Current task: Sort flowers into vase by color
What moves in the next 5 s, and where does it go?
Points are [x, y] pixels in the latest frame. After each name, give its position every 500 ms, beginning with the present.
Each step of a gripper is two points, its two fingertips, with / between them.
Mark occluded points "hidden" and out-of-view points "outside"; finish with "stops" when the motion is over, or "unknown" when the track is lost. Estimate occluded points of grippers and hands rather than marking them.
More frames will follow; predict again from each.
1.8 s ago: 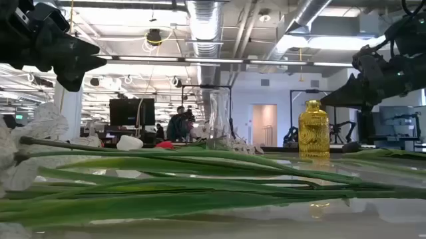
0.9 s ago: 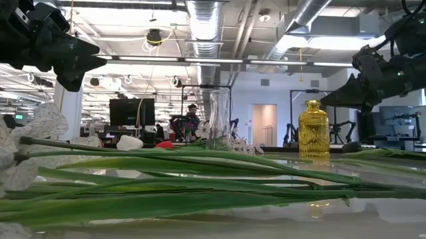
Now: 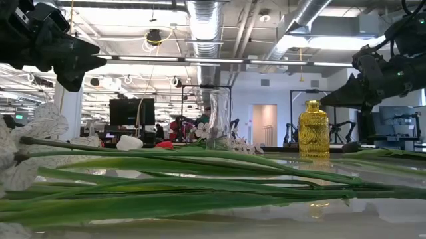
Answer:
dark purple tulip: [387, 153] [387, 153] [387, 153] [387, 153] [387, 153] [387, 153] [387, 153] [365, 120] [336, 78] [308, 36] [299, 42]
robot's left gripper: [104, 62]/[97, 53] [105, 62]/[99, 55] [107, 66]/[103, 56] [111, 43]/[107, 34] [128, 60]/[125, 55] [130, 69]/[127, 64] stops
robot's right gripper: [322, 104]/[322, 106] [322, 104]/[322, 106] [320, 101]/[321, 102] [326, 47]/[325, 49] [401, 97]/[402, 99] [409, 137]/[420, 136] [419, 165]/outside [406, 147]/[407, 147] [323, 88]/[324, 89] [300, 33]/[301, 34] [294, 44]/[294, 44]

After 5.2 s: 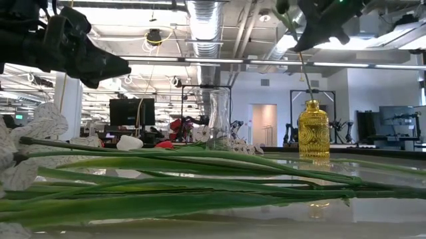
dark purple tulip: [298, 48] [298, 60] [294, 67] stops
red tulip: [123, 146] [123, 146] [123, 146] [123, 146] [123, 146] [123, 146] [123, 146] [123, 146] [123, 146] [123, 146] [135, 141]
white tulip: [163, 147] [163, 147] [163, 147] [163, 147] [163, 147] [163, 147] [163, 147] [163, 147] [163, 147] [169, 147] [193, 147]
robot's left gripper: [130, 71]/[127, 66] [130, 72]/[127, 67] [130, 72]/[127, 67] [130, 72]/[127, 67] [130, 71]/[128, 65] [130, 71]/[128, 65] [125, 85]/[128, 82] [106, 93]/[113, 92] stops
robot's right gripper: [293, 51]/[294, 51] [296, 70]/[298, 71] [301, 66]/[306, 71] [310, 45]/[312, 55] [304, 28]/[297, 46] [238, 1]/[227, 19] [135, 51]/[145, 63] [88, 109]/[105, 117] [88, 149]/[105, 153] [107, 167]/[108, 167] [140, 126]/[141, 126]

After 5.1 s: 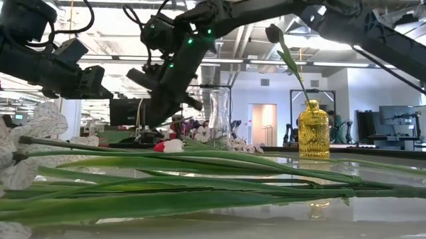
red tulip: [138, 140] [160, 142] [161, 147] [162, 147] [162, 147] [183, 115] [259, 45] [309, 22] [317, 30] [315, 39] [302, 52]
robot's right gripper: [150, 127]/[150, 127] [193, 150]/[193, 150] [200, 160]/[203, 157] [178, 157]/[185, 155] [176, 167]/[188, 164] [204, 127]/[204, 127] [258, 39]/[258, 39] [309, 19]/[309, 19] [313, 37]/[313, 37] [309, 41]/[310, 42] [298, 53]/[298, 53]

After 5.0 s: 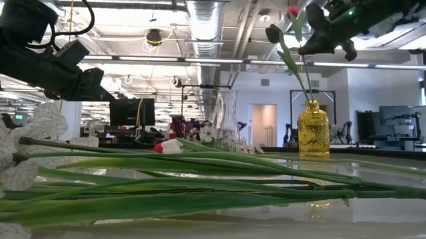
red tulip: [302, 52] [304, 59] [303, 64] [302, 68] [300, 73] stops
robot's left gripper: [109, 98]/[114, 98] [109, 98]/[115, 98] [110, 98]/[115, 98] [110, 98]/[115, 98] [112, 95]/[118, 94] [124, 87]/[127, 83] [127, 87]/[128, 82] [124, 95]/[126, 92] [116, 93]/[116, 88] [12, 101]/[9, 93] outside
robot's right gripper: [298, 53]/[298, 53] [302, 62]/[303, 62] [299, 61]/[304, 64] [309, 48]/[316, 54] outside/[290, 7] outside outside outside [39, 19]/[58, 22] [210, 16]/[203, 28] [234, 15]/[220, 26]

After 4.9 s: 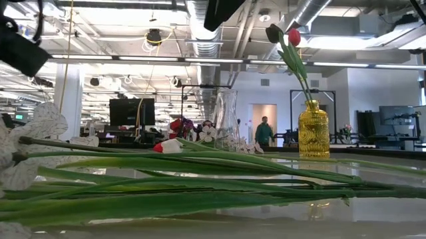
dark purple tulip: hidden hidden hidden hidden hidden hidden [100, 62] [109, 58] [118, 53] [122, 52] [130, 56]
robot's left gripper: outside outside outside [39, 61]/[39, 61] outside outside outside [14, 76]/[14, 76] [25, 50]/[25, 50] [24, 49]/[24, 49] [31, 50]/[26, 46]
robot's right gripper: [228, 17]/[215, 28] [279, 30]/[253, 41] outside/[307, 7] outside outside outside outside [137, 1]/[143, 10] [144, 40]/[151, 46] [166, 57]/[170, 59] [179, 60]/[179, 60]

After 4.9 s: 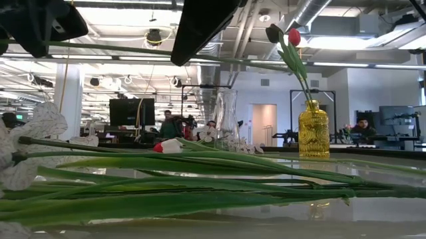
dark purple tulip: [126, 50] [150, 95] [170, 50] [253, 33] [304, 26] [307, 34] [303, 42] [296, 52] [295, 59] stops
robot's left gripper: [31, 49]/[28, 47] [42, 54]/[17, 39] [117, 21]/[105, 13] [158, 37]/[150, 26] [162, 62]/[156, 57] [169, 58]/[165, 53] [173, 61]/[171, 55] [169, 70]/[166, 65] [166, 73]/[163, 68] [168, 74]/[165, 69] [175, 74]/[175, 69]
robot's right gripper: [178, 61]/[179, 61] [190, 98]/[190, 98] [238, 85]/[237, 86] outside [283, 12]/[283, 12] [302, 33]/[302, 33] [300, 49]/[300, 49] [296, 56]/[297, 58] [296, 55]/[298, 59] [294, 31]/[295, 36] [271, 10]/[272, 14]

